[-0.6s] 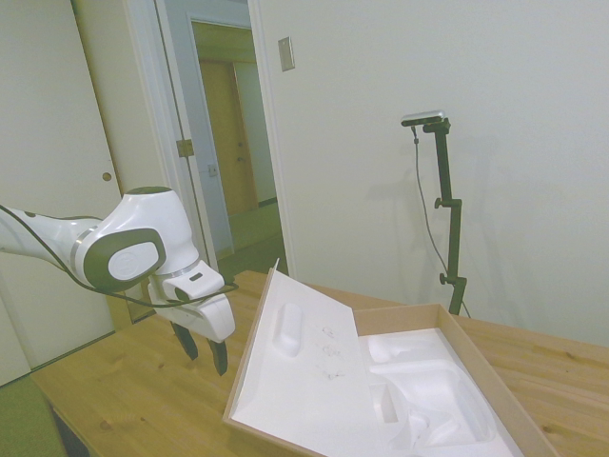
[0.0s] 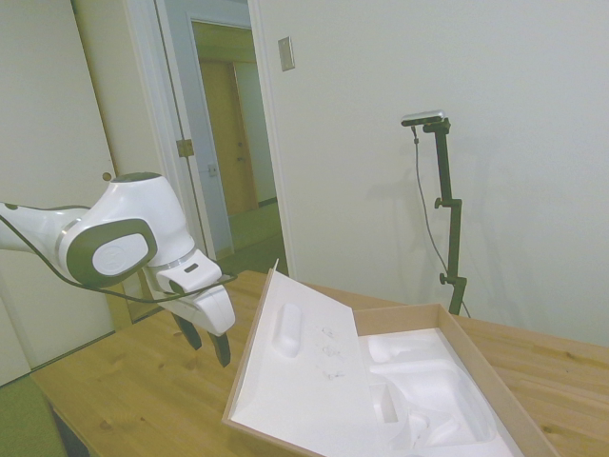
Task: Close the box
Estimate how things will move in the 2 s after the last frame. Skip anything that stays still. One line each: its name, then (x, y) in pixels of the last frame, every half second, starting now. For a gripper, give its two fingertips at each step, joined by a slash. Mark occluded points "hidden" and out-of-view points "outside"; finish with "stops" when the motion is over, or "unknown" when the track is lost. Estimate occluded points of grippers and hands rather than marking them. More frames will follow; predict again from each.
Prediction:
brown cardboard box: (375, 383) (375, 383) (434, 379) (440, 382) (446, 386)
gripper: (226, 361)/(200, 346) (250, 323)/(223, 305) (341, 308)/(309, 281) (355, 305)/(322, 278) (322, 318)/(291, 294)

